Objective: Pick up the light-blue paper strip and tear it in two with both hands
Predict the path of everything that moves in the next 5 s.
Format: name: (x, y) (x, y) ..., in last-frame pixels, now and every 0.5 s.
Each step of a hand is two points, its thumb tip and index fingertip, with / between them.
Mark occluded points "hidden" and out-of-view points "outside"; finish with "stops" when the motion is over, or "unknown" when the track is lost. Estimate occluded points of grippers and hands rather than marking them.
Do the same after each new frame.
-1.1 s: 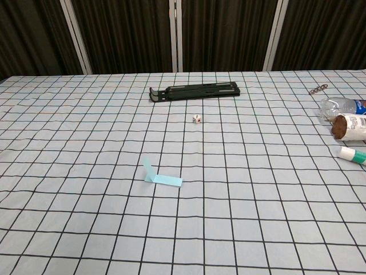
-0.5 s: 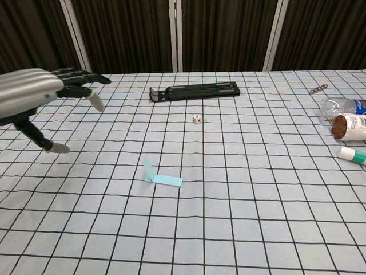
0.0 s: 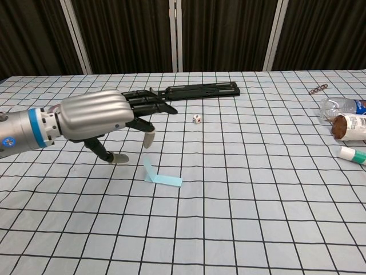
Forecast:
light-blue paper strip: (149, 170) (149, 170) (150, 170) (154, 157) (167, 120) (188, 65) (214, 53) (228, 56) (234, 58) (240, 57) (246, 55)
light-blue and pink paper pad: (164, 180) (164, 180) (164, 179) (164, 169) (171, 138) (186, 88) (206, 74) (225, 78) (234, 80) (239, 80) (244, 79)
left robot hand: (128, 159)/(146, 147) (143, 162)/(157, 158) (143, 164)/(145, 161) (148, 151)/(146, 150) (163, 114)/(161, 112) (185, 56)/(184, 52) (212, 43)/(211, 39) (225, 45)/(224, 41) (231, 49)/(229, 45) (237, 47)/(236, 44) (244, 45)/(241, 41)
right robot hand: outside outside outside outside outside (326, 101)/(305, 64) (268, 104)/(260, 80) (245, 92)/(242, 76) (245, 89)/(243, 79) stops

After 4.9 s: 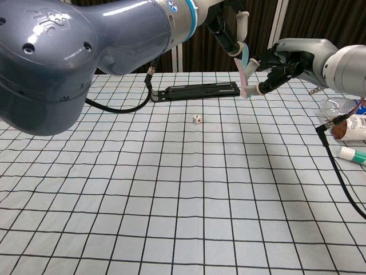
light-blue paper strip: (245, 55) (249, 56) (246, 56) (243, 56) (240, 57) (237, 57) (240, 54) (246, 29) (225, 13) (181, 80) (157, 166)
light-blue and pink paper pad: (243, 78) (249, 79) (250, 77) (250, 75) (249, 73) (247, 73) (252, 71) (264, 88) (280, 105) (275, 123) (259, 144)
left robot hand: (243, 45)/(241, 41) (246, 46)/(243, 42) (242, 46)/(240, 42) (238, 46)/(237, 43) (235, 47)/(232, 44) (233, 48)/(230, 44) (234, 47)/(232, 44) (234, 31)/(231, 27) (212, 13)/(209, 9) (154, 38)/(153, 10) (107, 63)/(109, 0)
right robot hand: (244, 90)/(245, 80) (244, 89)/(244, 82) (250, 88)/(249, 81) (255, 86)/(254, 80) (260, 85)/(258, 78) (261, 81)/(258, 75) (261, 78)/(259, 72) (272, 93)/(271, 87) (288, 110)/(287, 104) (311, 112)/(305, 84) (336, 111)/(321, 50)

